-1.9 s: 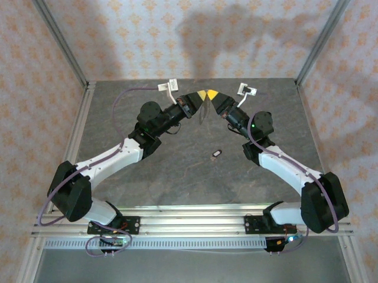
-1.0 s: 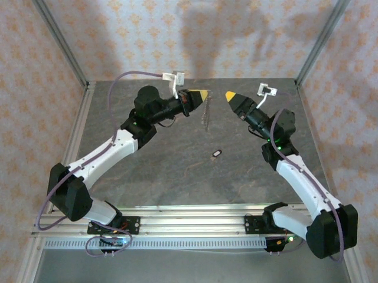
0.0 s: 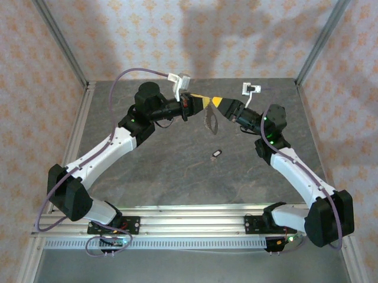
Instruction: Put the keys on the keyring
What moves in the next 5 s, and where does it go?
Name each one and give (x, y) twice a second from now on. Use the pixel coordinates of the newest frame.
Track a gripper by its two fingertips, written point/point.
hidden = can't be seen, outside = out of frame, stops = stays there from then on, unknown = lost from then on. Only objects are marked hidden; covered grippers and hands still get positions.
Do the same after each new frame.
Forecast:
small metal keyring: (211, 101) (211, 100) (213, 98) (206, 96) stops
metal key holder plate: (211, 119) (208, 120) (212, 116) (205, 115) stops
robot's left gripper: (208, 99)/(208, 99) (208, 99)/(208, 99) (194, 92)/(200, 91) (192, 93)/(196, 91) (192, 91)/(196, 90) (196, 94)/(200, 92) (198, 94)/(202, 93) (193, 91)/(198, 90) (198, 92)/(203, 92) (200, 91)/(204, 90) (204, 90)/(204, 90)
robot's right gripper: (213, 99)/(214, 99) (213, 100)/(213, 100) (216, 95)/(216, 95) (209, 94)/(209, 94) (207, 94)/(207, 94) stops

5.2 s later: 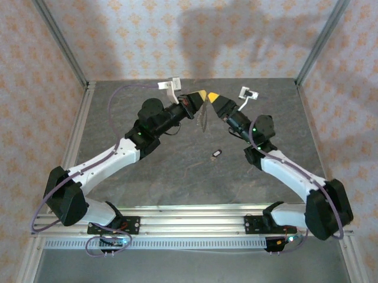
metal key holder plate: (203, 115) (204, 114) (206, 114) (207, 114) (208, 115) (209, 111) (209, 106) (210, 108) (206, 110) (205, 110) (209, 112)
robot's left gripper: (203, 92)/(204, 92) (204, 85)/(204, 85) (209, 93)/(209, 93) (209, 93)/(209, 93) (209, 90)/(209, 90) (196, 90)/(202, 89) (196, 85)/(200, 83) (201, 88)/(204, 86) (204, 89)/(207, 87) (206, 87)/(207, 87) (208, 87)/(208, 87)
robot's right gripper: (210, 94)/(211, 95) (223, 92)/(225, 92) (216, 97)/(217, 97) (211, 98)/(212, 98) (210, 95)/(210, 95) (215, 93)/(215, 93) (214, 91)/(214, 91) (211, 92)/(211, 92) (211, 93)/(211, 93) (210, 93)/(210, 93) (213, 95)/(214, 96)

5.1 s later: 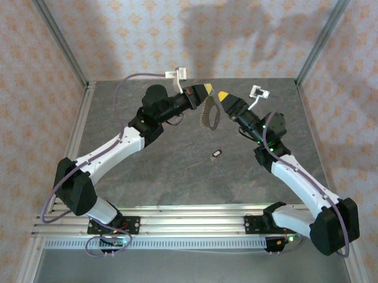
small metal keyring: (211, 91) (214, 95) (215, 99) (214, 98) (212, 97) (213, 95) (213, 93) stops
robot's left gripper: (210, 86)/(210, 86) (214, 89)/(214, 89) (215, 94)/(215, 94) (215, 94)/(215, 94) (213, 92)/(213, 92) (209, 88)/(214, 88) (202, 87)/(207, 85) (202, 87)/(207, 85) (206, 89)/(210, 87) (209, 88)/(211, 88) (211, 89)/(211, 89)
robot's right gripper: (220, 93)/(222, 94) (225, 96)/(226, 97) (218, 98)/(219, 98) (216, 99)/(216, 99) (213, 97)/(213, 97) (214, 94)/(214, 94) (216, 91)/(216, 91) (216, 91)/(216, 91) (214, 92)/(214, 92) (214, 92)/(214, 92) (218, 92)/(218, 93)

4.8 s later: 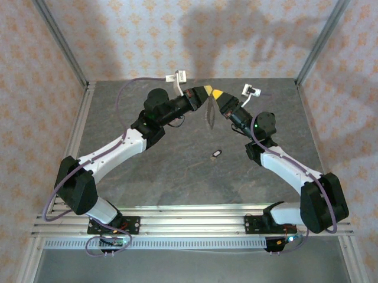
small metal keyring: (212, 92) (216, 91) (220, 98) (221, 96) (220, 94) (219, 95) (221, 97) stops
metal key holder plate: (210, 113) (214, 110) (217, 118) (218, 116) (217, 114) (215, 114) (219, 115) (221, 117) (219, 118) (219, 118) (223, 116)
robot's left gripper: (210, 88)/(210, 88) (215, 86)/(215, 86) (220, 94)/(220, 94) (220, 94)/(220, 94) (201, 88)/(211, 85) (195, 92)/(204, 87) (199, 99)/(208, 96) (210, 99)/(216, 97) (217, 102)/(221, 100) (219, 100)/(223, 99) (222, 98)/(223, 98)
robot's right gripper: (214, 92)/(214, 92) (228, 91)/(229, 92) (221, 99)/(221, 99) (221, 99)/(221, 99) (222, 96)/(222, 96) (221, 96)/(221, 96) (223, 98)/(223, 98) (225, 100)/(225, 100) stops

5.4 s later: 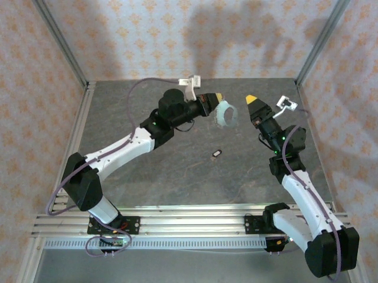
robot's left gripper: (220, 95)/(220, 95) (221, 94)/(221, 94) (223, 96)/(223, 96) (223, 96)/(223, 96) (223, 95)/(223, 95) (223, 95)/(223, 95) (211, 92)/(217, 91) (210, 96)/(215, 94) (216, 100)/(220, 98) (220, 97)/(223, 96) (221, 98)/(225, 97)
robot's right gripper: (248, 97)/(248, 98) (234, 95)/(235, 96) (230, 94)/(230, 95) (228, 94)/(229, 95) (230, 95)/(230, 96) (226, 97)/(226, 97) (227, 98)/(227, 98) stops

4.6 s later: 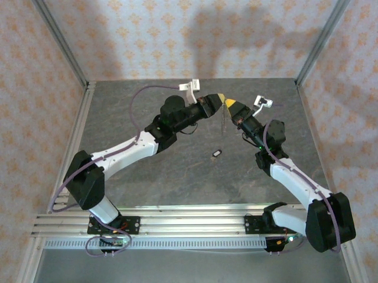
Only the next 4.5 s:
small metal keyring: (225, 100) (226, 101) (226, 101) (226, 101) (226, 101) (224, 102) (207, 106) (191, 110) (185, 112) (181, 113)
metal key holder plate: (224, 120) (223, 117) (220, 119) (221, 119) (223, 119) (221, 120) (205, 124) (190, 127) (186, 127) (184, 127)
robot's left gripper: (220, 97)/(223, 96) (220, 98)/(226, 97) (220, 99)/(224, 98) (222, 101)/(227, 100) (224, 100)/(225, 100) (225, 100)/(226, 100) (223, 103)/(223, 103) (191, 107)/(191, 107) (179, 113)/(179, 113) (178, 112)/(179, 112)
robot's right gripper: (227, 101)/(227, 101) (227, 101)/(227, 101) (227, 101)/(227, 101) (228, 101)/(228, 101) (228, 101)/(228, 101) (228, 101)/(228, 101) (232, 102)/(233, 105) (228, 123)/(236, 129) (218, 157)/(225, 158) (216, 158)/(222, 157)

